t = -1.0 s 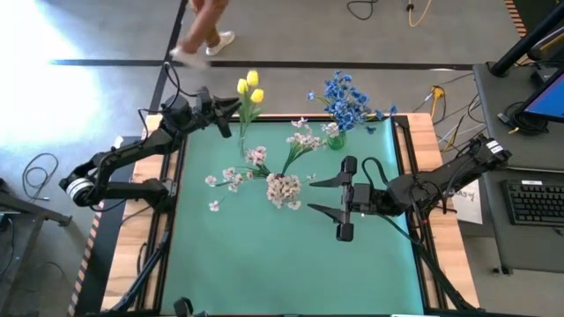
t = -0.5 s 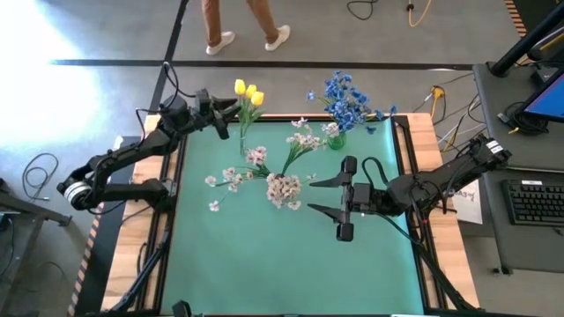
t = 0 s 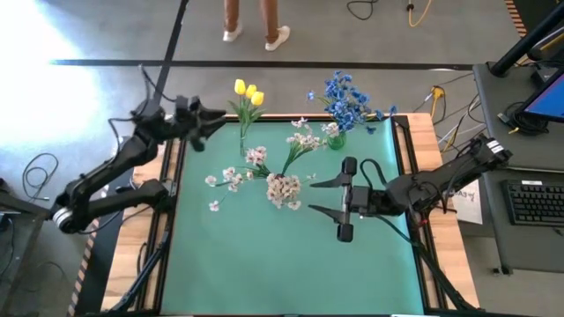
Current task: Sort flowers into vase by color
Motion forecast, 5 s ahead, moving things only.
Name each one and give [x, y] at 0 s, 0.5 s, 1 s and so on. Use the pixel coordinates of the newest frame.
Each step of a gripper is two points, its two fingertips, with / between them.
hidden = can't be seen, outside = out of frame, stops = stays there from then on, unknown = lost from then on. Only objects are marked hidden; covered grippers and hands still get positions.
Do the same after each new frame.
robot's left gripper: [228, 112]/[229, 119] [219, 159]/[216, 170] [216, 218]/[210, 229] [216, 237]/[210, 247] [201, 230]/[198, 237] [202, 219]/[198, 226] [208, 222]/[208, 222] [217, 216]/[217, 216] [221, 202]/[221, 202] stops
robot's right gripper: [309, 203]/[310, 186] [331, 194]/[331, 178] [344, 194]/[344, 179] [360, 188]/[359, 175] [368, 183]/[368, 170] [370, 184]/[369, 171] [374, 183]/[373, 171] [374, 174]/[376, 162] [367, 171]/[371, 160] [366, 171]/[370, 161] [361, 179]/[364, 169]

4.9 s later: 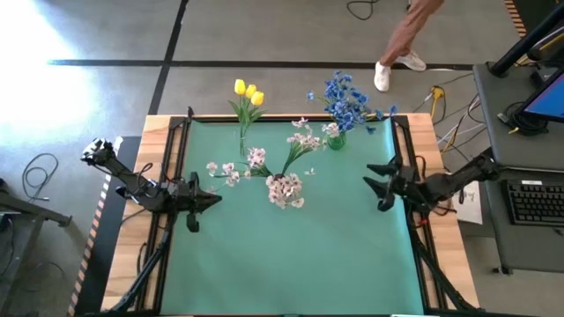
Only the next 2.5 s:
robot's right gripper: [363, 177]/[366, 167] [358, 180]/[361, 170] [356, 185]/[357, 174] [353, 188]/[354, 177] stops

